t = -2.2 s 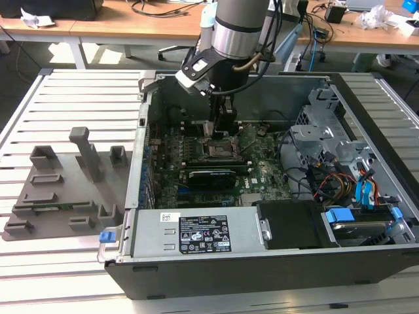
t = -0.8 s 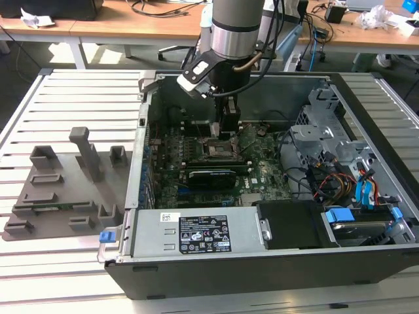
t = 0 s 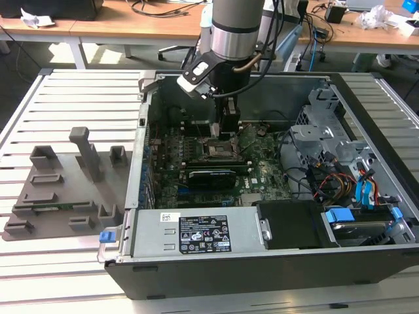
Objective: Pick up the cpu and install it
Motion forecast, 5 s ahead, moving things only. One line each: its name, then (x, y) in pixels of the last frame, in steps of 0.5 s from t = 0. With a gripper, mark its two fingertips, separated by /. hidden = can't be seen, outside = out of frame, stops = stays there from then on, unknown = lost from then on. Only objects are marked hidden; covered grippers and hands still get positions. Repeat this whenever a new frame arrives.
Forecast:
square silver CPU: (222, 130) (222, 131) (222, 131) (221, 132) (221, 133) (221, 134) (221, 136) (220, 137) (220, 140) (220, 144) (219, 146)
gripper: (223, 140)/(220, 126) (223, 141)/(220, 127) (222, 142)/(220, 128) (222, 143)/(219, 129) (222, 142)/(219, 129) (222, 141)/(219, 128) (222, 142)/(219, 129) (221, 146)/(218, 132) (221, 149)/(218, 136) (220, 152)/(218, 139) (220, 155)/(218, 142)

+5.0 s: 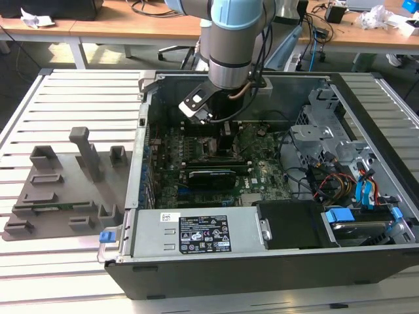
gripper: (220, 155)/(218, 142) (220, 156)/(218, 142) (220, 156)/(218, 143) (220, 157)/(218, 143) (220, 157)/(218, 141) (220, 156)/(218, 141) (220, 153)/(218, 137) (219, 149)/(218, 143) (219, 147)/(219, 147) (219, 149)/(219, 149) (225, 148)/(225, 148)

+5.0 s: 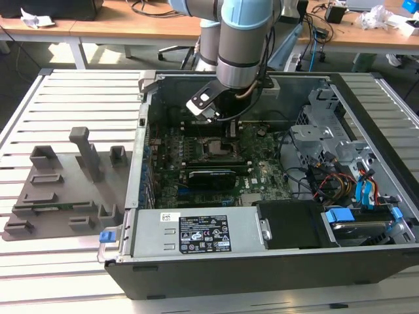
gripper: (225, 148)/(225, 148) (226, 143)/(226, 142) (227, 135)/(227, 135) (228, 129)/(228, 128) (229, 122)/(229, 122) (229, 119)/(229, 119) (229, 119)/(229, 119) (229, 119)/(229, 119) (231, 119)/(231, 119) (235, 119)/(235, 119) (238, 119)/(238, 119)

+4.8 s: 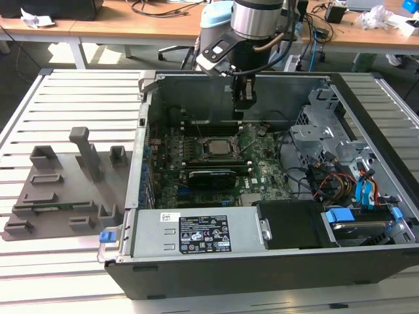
gripper: (237, 119)/(237, 119) (238, 119)/(238, 119) (242, 119)/(241, 119) (244, 120)/(244, 120) (250, 121)/(250, 121) (256, 121)/(256, 121) (260, 122)/(260, 122) (265, 122)/(264, 122) (268, 123)/(268, 122) (270, 123)/(270, 123) (271, 124)/(271, 124)

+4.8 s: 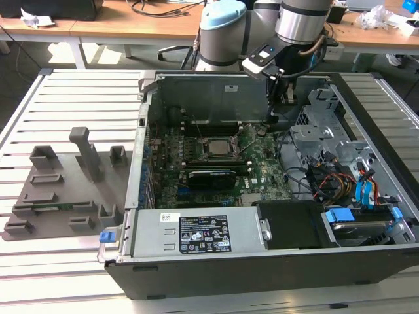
gripper: (271, 123)/(271, 123) (270, 127)/(270, 126) (269, 129)/(269, 129) (269, 131)/(269, 131) (268, 133)/(268, 133) (267, 134)/(267, 134) (263, 135)/(263, 135) (259, 135)/(259, 135) (256, 135)/(256, 135) (254, 135)/(253, 135) (251, 135)/(251, 135)

